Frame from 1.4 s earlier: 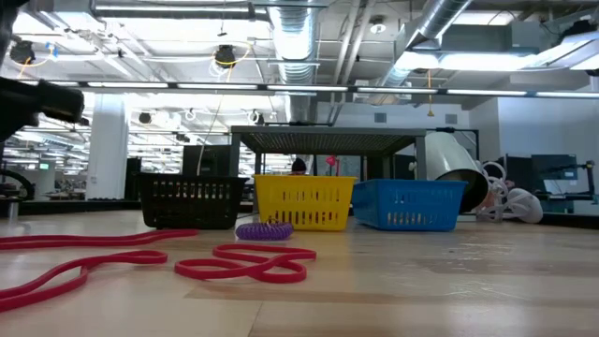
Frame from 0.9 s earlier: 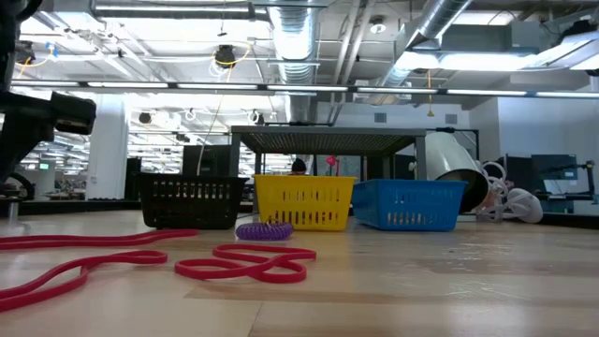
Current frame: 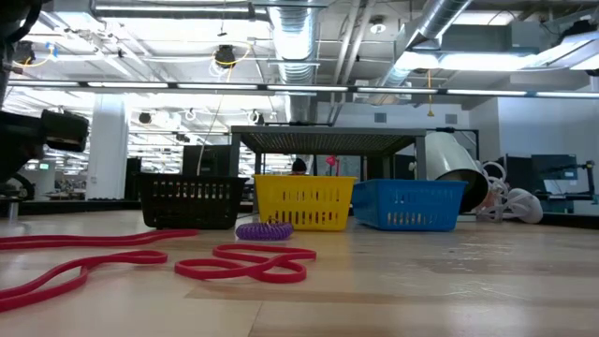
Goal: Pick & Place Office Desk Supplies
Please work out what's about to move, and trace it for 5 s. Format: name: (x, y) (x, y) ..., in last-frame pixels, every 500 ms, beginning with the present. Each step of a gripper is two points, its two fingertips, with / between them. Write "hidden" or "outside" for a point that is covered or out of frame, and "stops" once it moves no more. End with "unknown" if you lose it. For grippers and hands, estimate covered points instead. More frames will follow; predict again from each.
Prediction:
teal hair tie: hidden hidden hidden hidden hidden (278, 36) (291, 83) (293, 136) (289, 144) stops
robot's left gripper: outside outside outside outside (157, 48)/(157, 48) (266, 16)/(266, 16) (315, 63)/(315, 63) (301, 132)/(301, 132) (298, 139)/(298, 139) (296, 142)/(296, 142) (300, 139)/(301, 136)

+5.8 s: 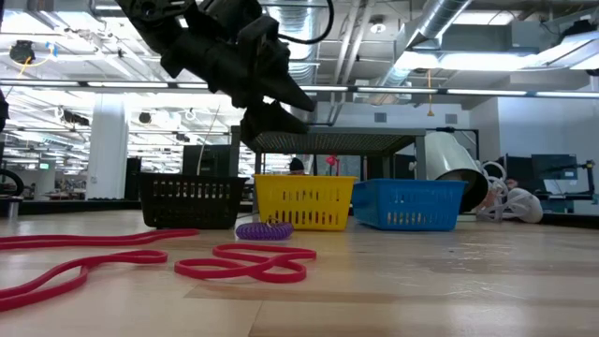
purple spiral hair tie: (264, 231) (264, 231) (264, 231) (264, 231) (264, 231) (256, 231) (256, 204) hidden hidden hidden hidden
robot's left gripper: (307, 129)/(313, 109) (294, 52)/(274, 17) (259, 116)/(242, 100) (283, 187)/(266, 182) (255, 218)/(235, 220) (250, 234)/(229, 239) (237, 227)/(235, 228) (279, 54)/(278, 53) outside outside outside

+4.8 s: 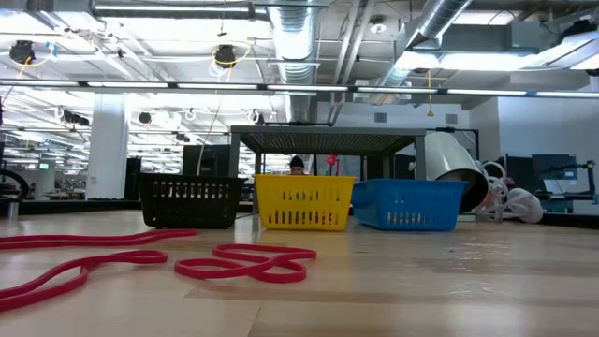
purple spiral hair tie: hidden hidden hidden hidden hidden hidden hidden (408, 155) (405, 176) (406, 174) hidden
robot's right gripper: outside outside outside outside outside outside (421, 97)/(421, 97) (412, 147)/(412, 147) (407, 172)/(407, 172) (404, 171)/(409, 174) (399, 167)/(413, 178)

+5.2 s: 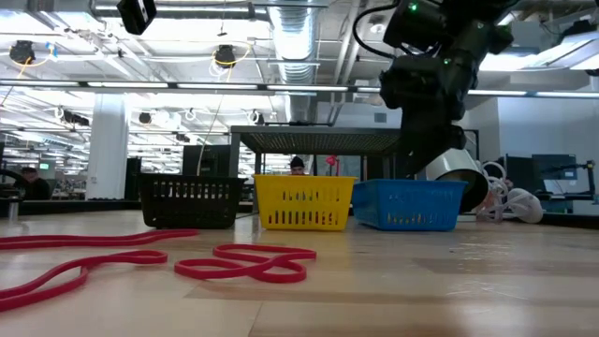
teal hair tie: hidden hidden hidden hidden hidden hidden hidden hidden hidden (22, 113) (231, 52)
robot's left gripper: outside outside outside outside outside outside outside outside outside (60, 133)/(60, 133) (249, 60)/(249, 60)
robot's right gripper: (398, 160)/(409, 174) (366, 59)/(368, 82) outside outside/(404, 3) outside/(408, 9) outside/(411, 12) outside/(415, 13) outside/(418, 12) outside/(422, 15) outside/(428, 7) outside

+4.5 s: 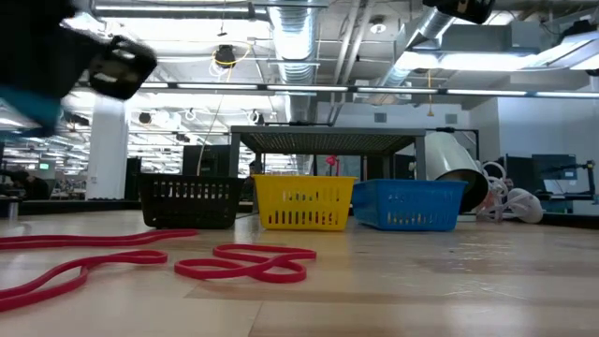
teal hair tie: (22, 113) (231, 52) (286, 76) (309, 103) (306, 114) (292, 134) (305, 146) (303, 148) (300, 150) (296, 155) hidden
robot's left gripper: (60, 133)/(60, 133) (249, 60)/(249, 60) (276, 92)/(276, 92) (310, 108)/(310, 108) (302, 118)/(302, 118) (289, 142)/(289, 142) (294, 152)/(294, 152) (292, 154)/(292, 154) (292, 154)/(292, 154) (289, 157)/(289, 156) (284, 162)/(290, 153)
robot's right gripper: outside/(428, 7) outside outside outside (541, 10)/(536, 31) (520, 4)/(509, 29) (493, 38)/(484, 60) (496, 74)/(489, 93) stops

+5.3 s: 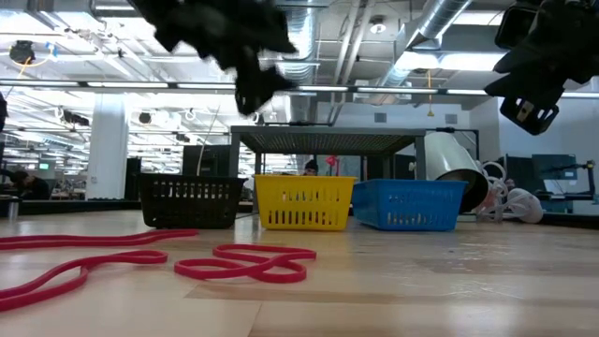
large red rubber band: (71, 276) (71, 276) (71, 276) (71, 276) (71, 276) (65, 277) (112, 222) (223, 139) (305, 111) (302, 135) (302, 140)
robot's left gripper: (299, 91)/(298, 61) (198, 97)/(152, 75) (128, 199)/(29, 188) (154, 221)/(63, 234) (138, 256)/(38, 272) (76, 290)/(23, 297) (100, 235)/(100, 235) (266, 42)/(266, 42) (307, 80)/(307, 80) (303, 109)/(303, 109) (303, 114)/(303, 114)

